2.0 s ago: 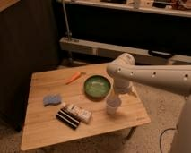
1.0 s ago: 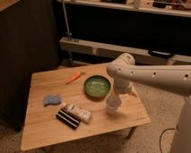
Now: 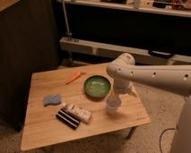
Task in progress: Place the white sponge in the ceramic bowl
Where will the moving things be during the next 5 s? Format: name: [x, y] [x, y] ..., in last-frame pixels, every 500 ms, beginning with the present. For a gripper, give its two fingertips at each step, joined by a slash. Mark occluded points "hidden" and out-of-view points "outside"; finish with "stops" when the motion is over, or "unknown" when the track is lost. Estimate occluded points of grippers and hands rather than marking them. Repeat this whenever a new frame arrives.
robot's right gripper: [112, 99]/[133, 94] [111, 85]/[132, 79] [103, 68]/[123, 60] [100, 70]/[117, 60] [80, 81]/[92, 68] [80, 81]/[92, 68] [78, 81]/[89, 67] [61, 80]/[69, 64] [49, 85]/[52, 70] [50, 93]/[52, 79] [50, 99]/[50, 85]

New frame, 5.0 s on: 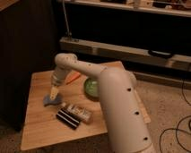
blue-grey sponge: [52, 100] [52, 100] [52, 100] [53, 100] [51, 91] [50, 83] [56, 71] [81, 59] [105, 47] [114, 45] [114, 46]
robot's right gripper: [50, 99]/[50, 85] [49, 104]/[50, 88] [48, 105]/[48, 90] [50, 104]/[50, 94] [48, 97]/[48, 95] [46, 83]/[46, 82] [58, 68]/[58, 67] [83, 52]/[83, 52] [107, 44]/[108, 43] [115, 44]/[115, 43] [114, 45]/[114, 44]

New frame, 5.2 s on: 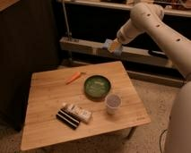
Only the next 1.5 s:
blue-grey sponge: [113, 47] [106, 60] [100, 73] [96, 81]
robot's right gripper: [111, 48]/[112, 48] [104, 62]/[105, 62] [98, 73]/[98, 73] [94, 82]/[96, 78]

